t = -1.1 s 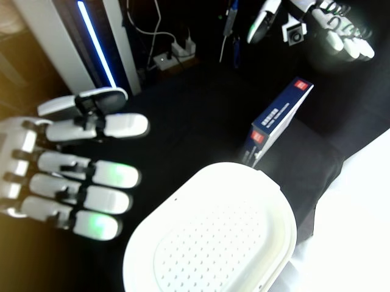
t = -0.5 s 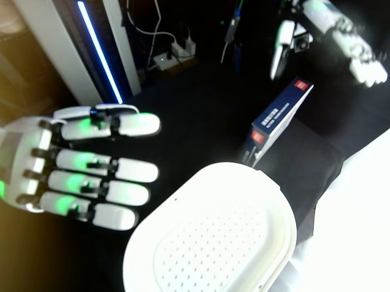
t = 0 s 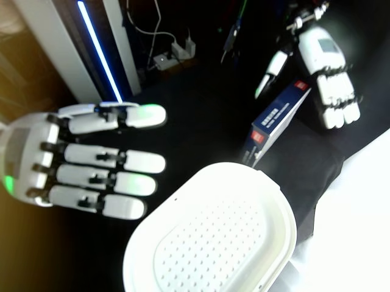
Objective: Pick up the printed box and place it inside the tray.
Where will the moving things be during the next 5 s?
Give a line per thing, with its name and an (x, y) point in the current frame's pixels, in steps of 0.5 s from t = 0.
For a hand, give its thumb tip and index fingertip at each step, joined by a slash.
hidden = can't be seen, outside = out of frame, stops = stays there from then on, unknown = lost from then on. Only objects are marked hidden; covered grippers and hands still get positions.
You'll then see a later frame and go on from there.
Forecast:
printed blue and white box: (276, 123) (269, 123) (262, 111) (255, 99) (238, 94) (220, 99) (219, 100) (224, 93) (220, 92) (209, 119) (207, 158)
left hand: (139, 108)/(165, 114) (141, 108)/(166, 118) (154, 102)/(186, 114) (166, 97)/(206, 110) (176, 93)/(219, 112) (186, 105)/(224, 132) (192, 113)/(228, 138) (195, 105)/(230, 122) (192, 97)/(222, 113) (184, 117)/(211, 134) (186, 147)/(214, 162)
right hand: (257, 97)/(330, 127) (267, 102)/(296, 134) (262, 85)/(288, 120) (258, 68)/(280, 105) (247, 60)/(264, 101) (235, 64)/(246, 107) (228, 57)/(265, 101) (222, 33)/(295, 89) (222, 15)/(325, 71) (225, 31)/(353, 57) (224, 42)/(347, 61)

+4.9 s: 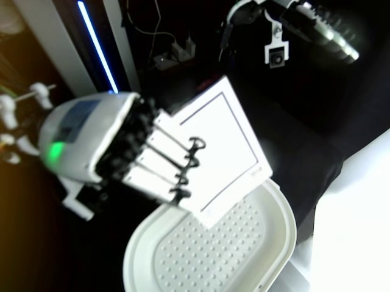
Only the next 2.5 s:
printed blue and white box: (207, 151) (207, 182) (206, 181) (211, 195) (215, 208) (220, 221)
left hand: (186, 143)/(214, 158) (186, 162)/(212, 179) (194, 141)/(248, 159) (183, 133)/(245, 149) (172, 125)/(242, 139) (161, 117)/(239, 129)
right hand: (224, 41)/(349, 60) (224, 45)/(341, 66) (224, 45)/(341, 67) (223, 46)/(338, 70) (223, 47)/(335, 73) (222, 47)/(332, 75)

